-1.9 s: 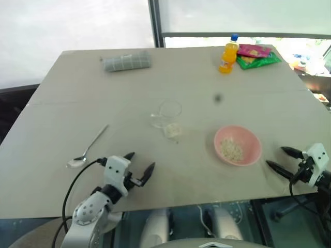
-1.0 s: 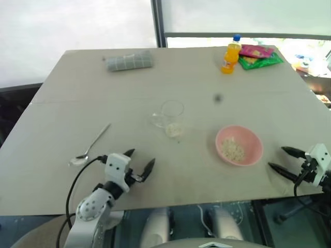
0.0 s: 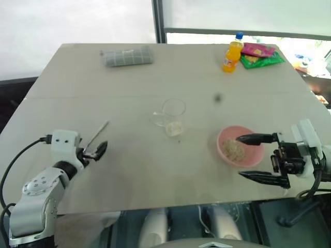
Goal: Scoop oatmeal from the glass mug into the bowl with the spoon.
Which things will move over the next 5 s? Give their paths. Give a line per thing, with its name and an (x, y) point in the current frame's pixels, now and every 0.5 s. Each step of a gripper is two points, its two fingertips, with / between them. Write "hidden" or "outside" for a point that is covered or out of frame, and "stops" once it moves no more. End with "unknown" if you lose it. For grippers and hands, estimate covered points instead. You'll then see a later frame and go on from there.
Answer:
metal spoon: (88, 144) (86, 144) (88, 145) (98, 80) (145, 64) (178, 61) (203, 54) (229, 46) (242, 55) (246, 54) (245, 55)
left gripper: (81, 138)/(107, 141) (85, 140)/(104, 143) (89, 141)/(95, 142) (99, 79)/(102, 80) (145, 62)/(148, 65) (163, 68)/(167, 72) (150, 82)/(158, 87) (137, 95)/(148, 102) (141, 110)/(151, 117) (146, 110)/(155, 117) (150, 106)/(159, 112)
right gripper: (236, 138)/(238, 173) (238, 135)/(238, 168) (240, 131)/(238, 162) (256, 60)/(241, 74) (209, 35)/(199, 40) (191, 24)/(186, 27) (225, 20)/(221, 22) (260, 15)/(257, 17) (273, 29)/(270, 31) (279, 29)/(276, 31) (277, 28)/(274, 31)

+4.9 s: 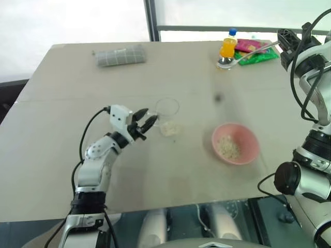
metal spoon: (248, 54) (233, 56) (219, 58) (206, 71) (196, 92) (200, 95) (215, 89) (225, 84) (225, 85) (225, 87) (226, 90)
clear glass mug: (167, 117) (172, 110) (177, 103) (182, 102) (185, 103) (189, 105) (193, 107) (197, 108) stops
left gripper: (148, 109)/(158, 115) (157, 97)/(163, 102) (166, 85)/(169, 88) (174, 83)/(176, 86) (179, 85)/(181, 88) (184, 87)/(185, 90) (187, 89)/(189, 92) (190, 91)/(191, 94) stops
right gripper: (281, 29)/(278, 31) (260, 27)/(257, 29) (239, 24)/(235, 27) (215, 37)/(212, 40) (196, 68)/(193, 71) (201, 76)/(198, 78) (222, 65)/(219, 68) (235, 56)/(233, 58) (238, 59)/(236, 61) (241, 62)/(239, 64) (245, 68)/(243, 70)

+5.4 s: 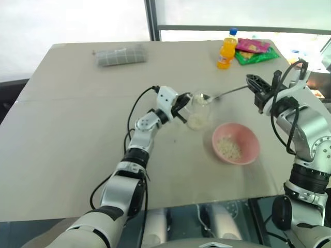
metal spoon: (227, 93) (228, 93) (236, 92) (251, 106) (259, 121) (259, 125) (257, 121) (244, 91) (214, 72) (185, 94) (180, 100)
clear glass mug: (199, 111) (199, 111) (200, 111) (200, 112) (201, 113) (202, 113) (201, 113) (199, 111) (189, 107) (175, 106) (171, 106)
left gripper: (190, 93)/(191, 96) (190, 93)/(192, 96) (190, 93)/(192, 96) (191, 95)/(193, 98) (193, 97)/(195, 100) (194, 97)/(196, 100) (194, 97)/(196, 100) (191, 93)/(193, 97) (179, 90)/(181, 94) (163, 91)/(166, 94) (155, 87)/(167, 96)
right gripper: (248, 75)/(246, 77) (251, 77)/(248, 79) (261, 78)/(258, 80) (278, 91)/(276, 94) (284, 104)/(282, 106) (272, 101)/(270, 103) (263, 94)/(261, 96) (259, 59)/(256, 62) (229, 39)/(226, 41) (188, 61)/(186, 63) (198, 49)/(192, 51)

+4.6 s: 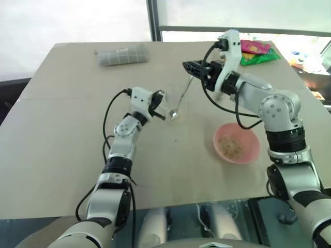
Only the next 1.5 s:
left gripper: (161, 90)/(164, 94) (154, 87)/(167, 96) (147, 104)/(161, 111) (139, 117)/(154, 124)
right gripper: (185, 62)/(182, 64) (200, 47)/(194, 49) (234, 74)/(224, 76) (267, 104)/(256, 107)

